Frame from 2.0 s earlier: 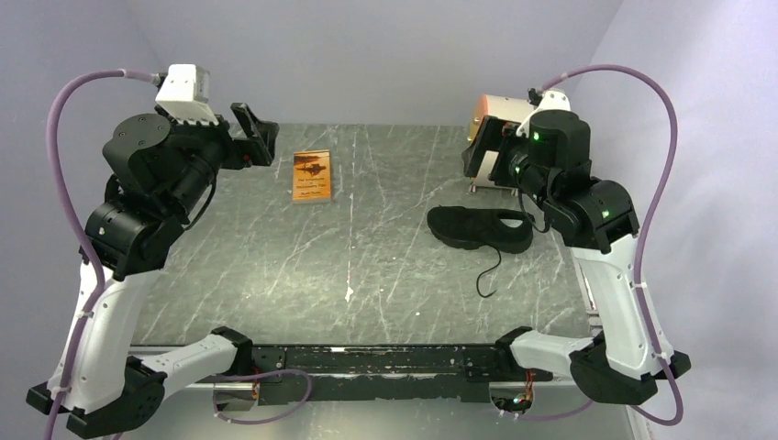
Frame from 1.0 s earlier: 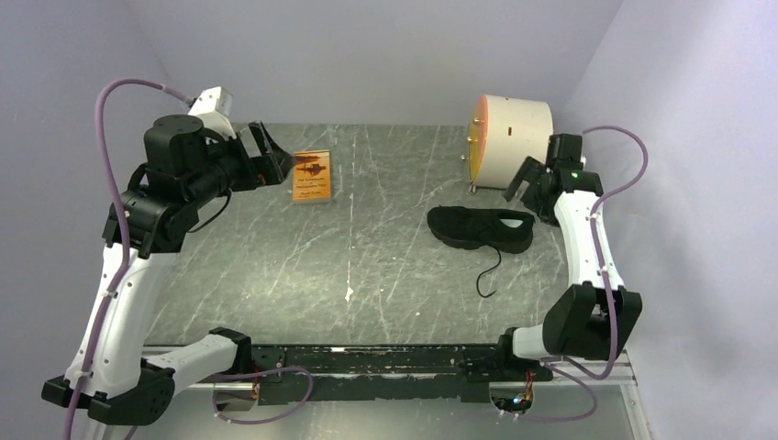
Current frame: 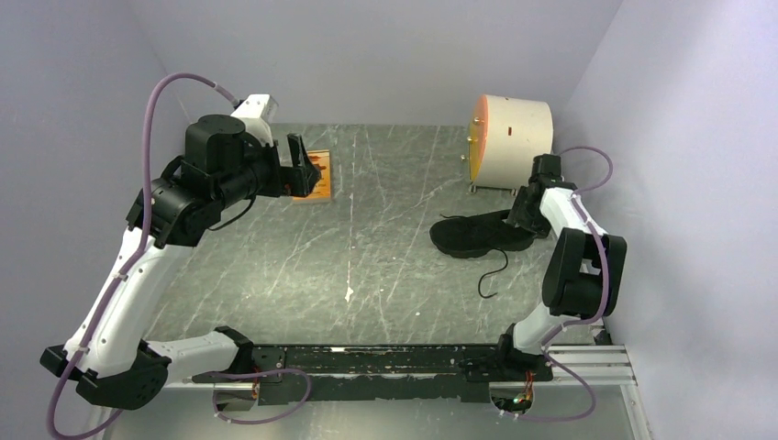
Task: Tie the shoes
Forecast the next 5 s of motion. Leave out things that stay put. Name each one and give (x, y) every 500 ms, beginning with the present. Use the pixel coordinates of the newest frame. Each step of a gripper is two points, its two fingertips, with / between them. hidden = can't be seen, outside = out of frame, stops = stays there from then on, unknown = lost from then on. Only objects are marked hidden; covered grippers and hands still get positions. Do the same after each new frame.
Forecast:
black shoe with laces: (483, 233) (439, 253) (356, 281) (367, 275) (367, 275) (366, 274) (370, 256) (398, 198) (328, 221) (378, 243) (368, 260)
robot's left gripper: (281, 170)/(320, 173) (283, 164)/(322, 167) (258, 160)/(300, 158) (256, 187)/(296, 181) (284, 204)/(320, 197) (282, 205)/(317, 198) (276, 196)/(313, 190) (275, 198)/(312, 192) (261, 189)/(298, 181) (270, 203)/(308, 197) (293, 229)/(328, 225)
robot's right gripper: (513, 229)/(532, 236) (488, 238)/(488, 238) (408, 267)/(409, 268) (400, 258)/(430, 262) (402, 257)/(422, 239) (396, 261)/(407, 245) (397, 256)/(397, 256) (440, 210)/(440, 210) (356, 238)/(357, 238) (399, 268)/(400, 268) (386, 259)/(404, 260)

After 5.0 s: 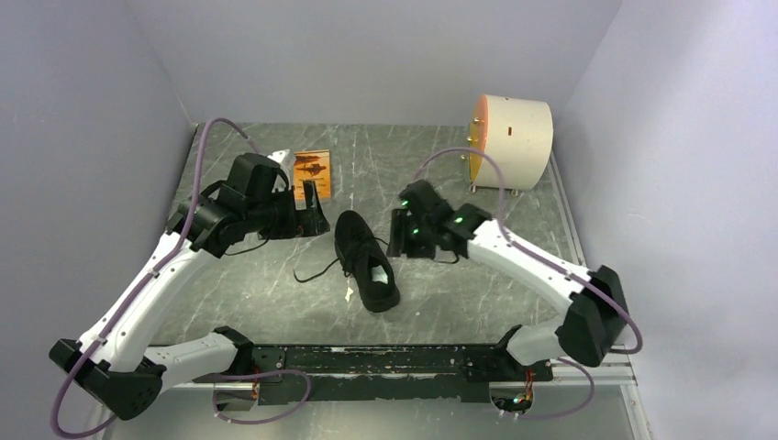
black shoe with laces: (367, 261) (367, 261) (367, 262) (368, 261) (375, 262) (385, 265) stops
robot's left gripper: (294, 230)/(329, 226) (338, 250)/(361, 246) (349, 258)/(363, 257) (341, 266)/(350, 266) (357, 228)/(357, 228) (374, 219)/(374, 219) (374, 224)/(374, 224) (377, 221)/(377, 221) (377, 219)/(377, 219) (329, 230)/(360, 232) (305, 253)/(337, 261)
robot's right gripper: (388, 254)/(407, 255) (377, 245)/(393, 245) (371, 270)/(385, 267) (376, 276)/(385, 275) (391, 280)/(392, 280) (411, 281)/(411, 281) (398, 271)/(420, 271) (395, 231)/(412, 229) (386, 227)/(392, 225) (423, 218)/(423, 218) (449, 227)/(449, 227)

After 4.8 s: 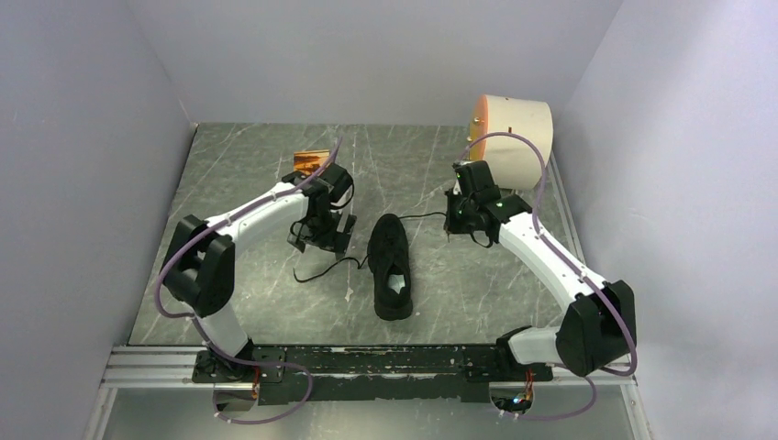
robot's left gripper: (306, 251)/(339, 259) (316, 259)/(335, 266) (333, 264)/(334, 264) (337, 263)/(337, 263) (342, 262)/(342, 262) (339, 267)/(339, 267) (341, 258)/(341, 258) (335, 261)/(335, 261) (330, 280)/(330, 280) stops
robot's right gripper: (446, 227)/(446, 227) (447, 223)/(447, 223) (445, 224)/(445, 224) (446, 224)/(446, 224) (395, 192)/(395, 192) (338, 216)/(339, 216) (327, 230)/(330, 229) (364, 228)/(375, 225) (376, 256)/(383, 249) (376, 259)/(384, 250) (383, 252)/(384, 251)

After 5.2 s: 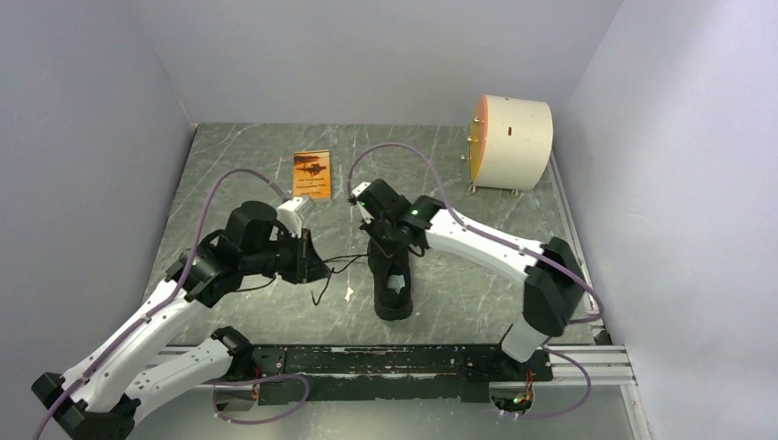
robot's left gripper: (331, 271)/(331, 271) (363, 213)/(363, 213) (352, 230)/(359, 230) (330, 274)/(343, 266) (341, 270)/(351, 263) (347, 266)/(356, 260) (347, 266)/(350, 264) (348, 250)/(348, 250) (380, 233)/(380, 233) (401, 243)/(401, 243) (397, 251)/(397, 251)
robot's right gripper: (385, 246)/(386, 246) (382, 248)/(382, 248) (382, 241)/(383, 241) (382, 242)/(382, 242) (381, 242)/(381, 241) (382, 242)/(382, 241) (383, 241)/(383, 241) (384, 243)/(384, 243) (387, 242)/(387, 241) (395, 233)/(395, 233) (399, 233)/(399, 233)

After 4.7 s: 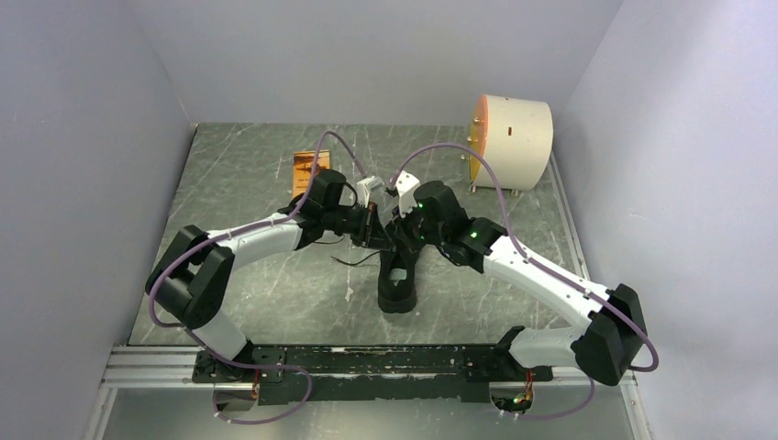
robot's left gripper: (395, 249)/(395, 249) (403, 251)/(403, 251) (405, 257)/(405, 257) (405, 257)/(405, 257) (406, 258)/(406, 258) (406, 258)/(406, 258) (405, 259)/(405, 259) (363, 222)/(377, 228) (363, 250)/(377, 262) (373, 255)/(378, 261) (367, 262)/(367, 262)
robot's right gripper: (397, 232)/(397, 232) (396, 232)/(396, 231) (399, 237)/(412, 231) (421, 245)/(435, 230) (414, 266)/(415, 255) (406, 264)/(407, 252) (406, 257)/(406, 257) (404, 253)/(404, 253) (404, 256)/(404, 256) (409, 258)/(409, 258) (425, 276)/(425, 276)

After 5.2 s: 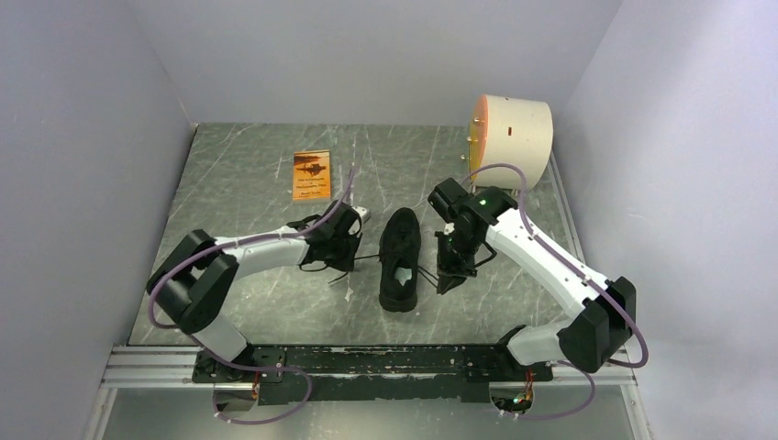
black shoe with laces: (399, 260) (399, 260) (399, 260) (399, 260) (399, 260) (399, 260) (399, 260) (406, 265) (409, 272) (394, 263) (393, 263)
robot's left gripper: (353, 267)/(353, 267) (338, 260)/(338, 260) (332, 249)/(332, 249) (328, 248)/(328, 248) (337, 250)/(337, 250) stops
robot's right gripper: (441, 291)/(441, 291) (462, 253)/(463, 253) (461, 238)/(461, 238) (438, 286)/(438, 286) (422, 287)/(441, 289) (415, 252)/(428, 251) (405, 259)/(418, 255) (423, 265)/(424, 265) (420, 274)/(420, 274) (399, 263)/(408, 261) (402, 256)/(407, 255)

